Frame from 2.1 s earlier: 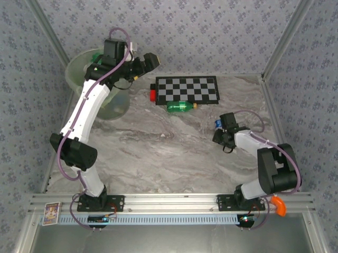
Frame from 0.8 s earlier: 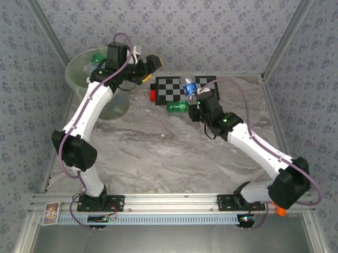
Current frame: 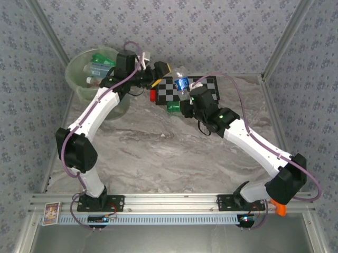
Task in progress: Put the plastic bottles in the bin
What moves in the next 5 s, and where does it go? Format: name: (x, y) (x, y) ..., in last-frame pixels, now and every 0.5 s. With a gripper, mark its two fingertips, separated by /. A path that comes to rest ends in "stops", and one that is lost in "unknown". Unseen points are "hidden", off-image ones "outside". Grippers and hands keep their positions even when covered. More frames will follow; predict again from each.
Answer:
clear bottle with blue label: (182, 84) (180, 84) (177, 84) (175, 83) (149, 77) (123, 71) (98, 67) (92, 74) (93, 78) stops
robot's left gripper: (161, 79)/(170, 71) (162, 77)/(171, 69) (171, 82)/(180, 75) (175, 84)/(182, 78) (171, 82)/(177, 77) (133, 67)/(138, 61) (89, 66)/(91, 57) (83, 79)/(85, 68) (75, 84)/(81, 65) (78, 62)/(87, 46) (90, 66)/(99, 52)
robot's right gripper: (184, 104)/(189, 103) (183, 103)/(188, 103) (179, 103)/(184, 102) (178, 103)/(183, 102) (170, 103)/(190, 99) (176, 95)/(196, 92) (179, 91)/(198, 89) (178, 92)/(198, 90) stops

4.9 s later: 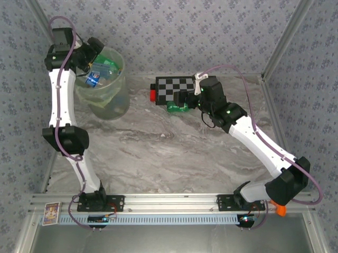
green bottle with yellow cap: (181, 106) (181, 106) (181, 106) (181, 106) (181, 106) (181, 105) (180, 101) (180, 98) (178, 99) (175, 103) (168, 106)
robot's left gripper: (91, 62)/(100, 48) (89, 75)/(99, 61) (92, 65)/(103, 51) (125, 72)/(140, 61) (137, 91)/(154, 84) (133, 91)/(150, 83) (133, 91)/(150, 84) (135, 90)/(150, 80) (137, 91)/(151, 80) (132, 98)/(146, 88) (127, 101)/(138, 89)
robot's right gripper: (177, 94)/(197, 91) (177, 94)/(197, 91) (177, 95)/(196, 93) (187, 95)/(203, 100) (192, 100)/(200, 107) (193, 102)/(197, 109) (192, 104)/(194, 108) (195, 94)/(196, 98) (193, 92)/(195, 96) (192, 95)/(195, 98) (183, 96)/(186, 99)

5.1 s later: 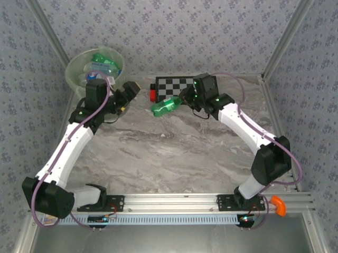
green bottle with yellow cap: (167, 106) (166, 98) (166, 93) (166, 89) (167, 84) (166, 84) (164, 89) (162, 92) (161, 94) (159, 96) (153, 96)
robot's left gripper: (127, 101)/(138, 88) (127, 94)/(132, 78) (131, 91)/(135, 75) (139, 87)/(144, 72) (139, 80)/(149, 70) (135, 84)/(151, 84) (145, 87)/(160, 95) (152, 92)/(165, 102) (154, 94)/(164, 103) (156, 94)/(164, 101) (150, 96)/(159, 103)
robot's right gripper: (182, 95)/(186, 99) (182, 87)/(185, 90) (182, 82)/(186, 84) (182, 78)/(185, 80) (183, 70)/(186, 72) (180, 70)/(183, 72) (175, 76)/(179, 78) (170, 79)/(174, 80) (170, 80)/(174, 81) (171, 78)/(184, 85) (194, 72)/(203, 83)

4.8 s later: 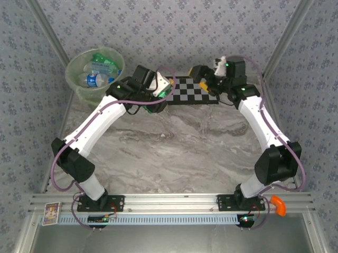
clear bottle with blue label: (95, 80) (95, 80) hidden (95, 81) (95, 80) (94, 80) (94, 81) (93, 82) (91, 83) stops
green bottle with yellow cap: (158, 97) (139, 91) (106, 73) (94, 67) (91, 69) (88, 70) (85, 72) (84, 74) stops
robot's left gripper: (154, 97)/(162, 104) (134, 92)/(145, 97) (86, 69)/(100, 70) (70, 64)/(83, 65) (66, 67)/(78, 68) (64, 65)/(83, 67) (67, 58)/(75, 57) (75, 73)/(83, 71) (71, 67)/(87, 63) (88, 85)/(109, 80) (92, 130)/(111, 124)
robot's right gripper: (189, 74)/(199, 84) (195, 71)/(204, 82) (195, 74)/(207, 82) (194, 77)/(207, 85) (193, 79)/(205, 87) (192, 79)/(204, 87) (190, 79)/(203, 87) (190, 80)/(203, 88) (190, 80)/(203, 88) (199, 83)/(215, 89) (220, 109)/(240, 113)

